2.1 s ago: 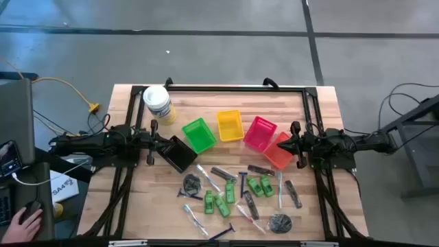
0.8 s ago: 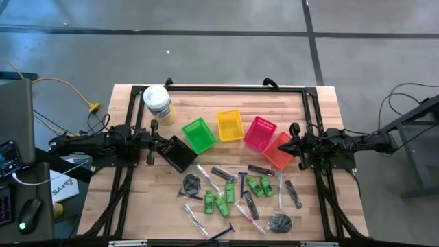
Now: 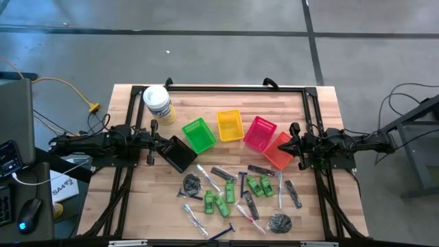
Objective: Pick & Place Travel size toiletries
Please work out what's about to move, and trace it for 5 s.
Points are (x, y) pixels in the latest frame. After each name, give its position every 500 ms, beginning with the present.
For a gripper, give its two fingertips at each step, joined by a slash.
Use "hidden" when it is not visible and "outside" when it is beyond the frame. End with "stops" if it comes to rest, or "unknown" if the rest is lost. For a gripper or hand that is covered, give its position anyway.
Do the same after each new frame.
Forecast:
robot's right gripper: (278, 147)/(278, 147) (278, 147)/(278, 147) (278, 147)/(278, 147) (279, 147)/(278, 147) (279, 144)/(279, 144) (272, 136)/(272, 136) (257, 146)/(257, 146) (252, 171)/(254, 166) (252, 182)/(256, 172) (251, 188)/(256, 179) (252, 189)/(256, 180)

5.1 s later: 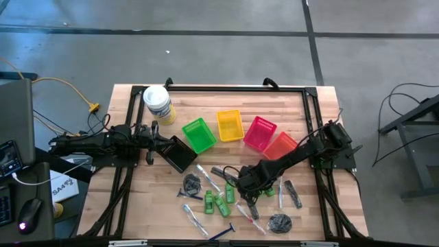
small green bottle: (254, 186) (255, 187) hidden (245, 169) (256, 157) (263, 143) (241, 129) (229, 118) (226, 120) (228, 126) (228, 127)
robot's right gripper: (252, 189)/(256, 180) (251, 190)/(254, 181) (247, 190)/(248, 185) (242, 177)/(242, 170) (261, 159)/(260, 152) (260, 146)/(260, 140) (236, 131)/(238, 125) (227, 119)/(230, 116) (224, 122)/(227, 118) (223, 125)/(228, 119) (221, 117)/(224, 109)

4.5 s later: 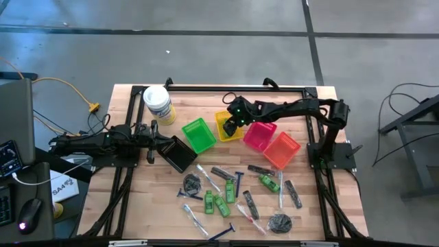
robot's left gripper: (174, 141)/(174, 141) (174, 141)/(174, 141) (174, 141)/(174, 141) (174, 140)/(174, 140) (174, 139)/(174, 139) (180, 143)/(180, 143) (200, 157)/(199, 160) (213, 169)/(208, 178) (210, 172)/(206, 180) (209, 175)/(208, 178) (210, 175)/(209, 175)
robot's right gripper: (223, 125)/(228, 119) (221, 117)/(224, 109) (269, 126)/(269, 124) (285, 143)/(285, 142) (283, 150)/(283, 150) (282, 151)/(282, 151) stops

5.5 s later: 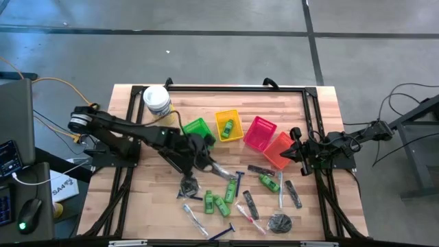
wrapped toothbrush: (213, 165) (203, 137) (199, 133) (178, 132) (165, 133) (160, 133) (162, 130) (163, 128) (165, 126) (183, 127) (202, 136)
robot's left gripper: (215, 160)/(214, 161) (208, 137)/(208, 137) (206, 133)/(206, 134) (183, 130)/(183, 131) (173, 133)/(173, 134) (172, 134)/(172, 134) (174, 134)/(174, 135) (174, 134)/(174, 135) (173, 130)/(173, 130) (196, 127)/(196, 128) (208, 135)/(207, 136)

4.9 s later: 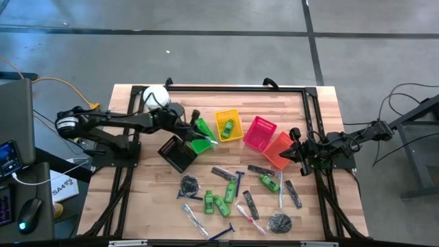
robot's left gripper: (208, 136)/(208, 137) (207, 137)/(206, 138) (205, 134)/(205, 135) (204, 134)/(204, 135) (205, 132)/(204, 136) (202, 131)/(201, 135) (176, 144)/(176, 144) (172, 143)/(172, 143) (173, 145)/(173, 145) stops

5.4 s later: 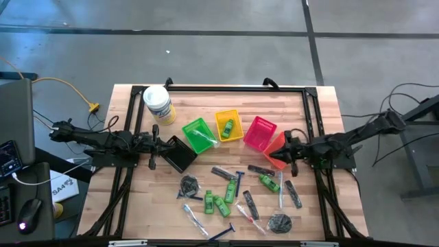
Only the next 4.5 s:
blue disposable razor: (239, 184) (239, 184) (239, 184) (239, 184) (239, 184) (239, 184) hidden hidden hidden (233, 176)
robot's right gripper: (268, 156)/(268, 156) (254, 160)/(254, 160) (258, 159)/(258, 159) (244, 173)/(244, 173) (236, 184)/(236, 181) (235, 180)/(236, 178) (235, 186)/(236, 185) (241, 188)/(241, 186) (243, 192)/(243, 191) (243, 182)/(243, 181)

